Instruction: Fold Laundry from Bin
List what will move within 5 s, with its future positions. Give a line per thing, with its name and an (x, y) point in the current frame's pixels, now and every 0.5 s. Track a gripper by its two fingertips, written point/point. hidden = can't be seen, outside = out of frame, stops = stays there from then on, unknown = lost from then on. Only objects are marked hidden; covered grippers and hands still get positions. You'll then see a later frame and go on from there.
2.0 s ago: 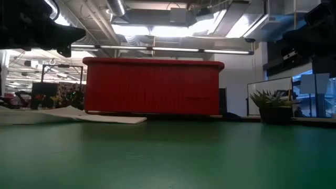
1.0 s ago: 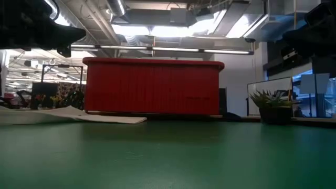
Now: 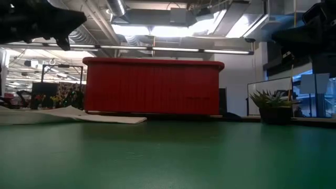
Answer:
left gripper: (86, 17)/(69, 49) outside outside outside (149, 53)/(137, 56) (147, 76)/(134, 78) (144, 89)/(132, 90) (142, 91)/(135, 91) (144, 84)/(140, 84) (156, 64)/(153, 64) (163, 42)/(160, 43)
right gripper: (272, 36)/(282, 59) (270, 38)/(282, 61) (268, 39)/(282, 62) (266, 41)/(283, 65) (264, 43)/(285, 67) (264, 44)/(285, 67) (264, 44)/(285, 67) (264, 44)/(285, 67) (265, 37)/(285, 63) (267, 21)/(284, 53) (270, 7)/(266, 20)

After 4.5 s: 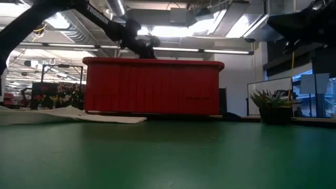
khaki shorts: hidden (154, 67) (156, 45) (159, 37) (161, 30) (165, 26) (167, 25) (169, 24) (174, 30) (180, 37) (185, 45)
left gripper: (156, 64)/(153, 64) (163, 42)/(160, 43) (164, 12)/(162, 13) outside outside outside outside outside outside outside (162, 9)/(159, 10)
right gripper: (267, 21)/(284, 53) (270, 7)/(266, 20) (260, 16)/(258, 26) (251, 18)/(251, 25) (237, 18)/(237, 22) (200, 9)/(198, 14) (188, 8)/(187, 13) (176, 6)/(176, 12) (194, 15)/(195, 19) (213, 23)/(214, 26) (232, 31)/(233, 34)

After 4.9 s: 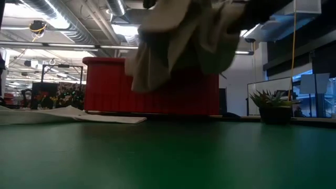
khaki shorts: (184, 42) (191, 55) (199, 69) (204, 80) (201, 82) (200, 84) (200, 85) (200, 87) (195, 85) (195, 92) (196, 100)
left gripper: (163, 6)/(160, 7) (161, 18)/(155, 19) (159, 30)/(151, 31) (153, 38)/(144, 39) (133, 32)/(126, 31) (117, 44)/(114, 40) (107, 83)/(109, 74) (98, 123)/(105, 108) (58, 115)/(63, 110) outside outside
right gripper: (228, 29)/(229, 32) (248, 38)/(250, 40) (268, 47)/(271, 49) (285, 54)/(287, 55) (285, 54)/(287, 55) (285, 54)/(287, 55) (285, 54)/(288, 55) (286, 54)/(288, 55) (321, 64)/(324, 65) outside outside

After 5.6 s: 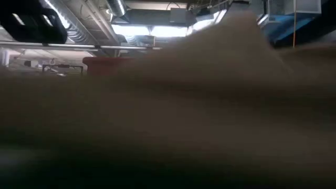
khaki shorts: (197, 110) (197, 115) (197, 115) (197, 115) (197, 115) (197, 115) (197, 115) (197, 115) (194, 117) (192, 114) (192, 114)
left gripper: outside (37, 74)/(43, 66) (126, 76)/(134, 74) (142, 88)/(144, 87) (158, 100)/(154, 100) (167, 108)/(160, 108) (163, 108)/(158, 108) (160, 108)/(157, 108) (134, 114)/(131, 114) (97, 118)/(94, 117) (92, 118)/(89, 117)
right gripper: outside outside outside outside outside (312, 111)/(319, 111) (310, 113)/(315, 113) (308, 114)/(311, 114) stops

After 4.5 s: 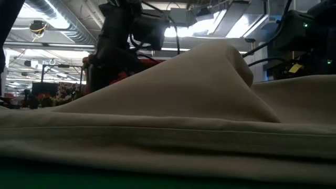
left gripper: (97, 118)/(94, 117) (92, 118)/(89, 117) (121, 82)/(126, 78) (159, 89)/(147, 90) (167, 108)/(155, 108) (168, 108)/(162, 108) (188, 101)/(184, 101) (209, 94)/(206, 94) (209, 97)/(205, 97) (211, 94)/(204, 94) (206, 97)/(197, 97)
right gripper: (307, 115)/(310, 115) (307, 115)/(310, 115) (307, 115)/(310, 115) (307, 115)/(310, 115) (307, 115)/(310, 115) (307, 115)/(310, 115) (301, 108)/(304, 108) (294, 100)/(298, 100) (260, 76)/(268, 76) (265, 97)/(274, 97) (265, 103)/(273, 103)

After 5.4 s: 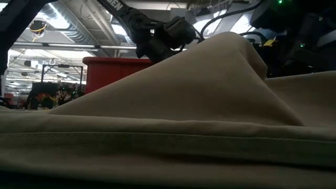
left gripper: (202, 100)/(192, 100) (201, 101)/(192, 101) (200, 103)/(192, 103) (199, 103)/(194, 103) (198, 104)/(195, 104) (198, 96)/(195, 96) (182, 99)/(179, 99) (162, 105)/(158, 105) (142, 112)/(137, 112) (128, 90)/(123, 87) (116, 62)/(109, 56)
right gripper: (265, 108)/(273, 108) (266, 108)/(272, 108) (267, 108)/(271, 108) (267, 108)/(270, 108) (268, 108)/(271, 108) (289, 110)/(292, 110) (297, 112)/(300, 112) (300, 114)/(303, 114) (303, 116)/(306, 116) stops

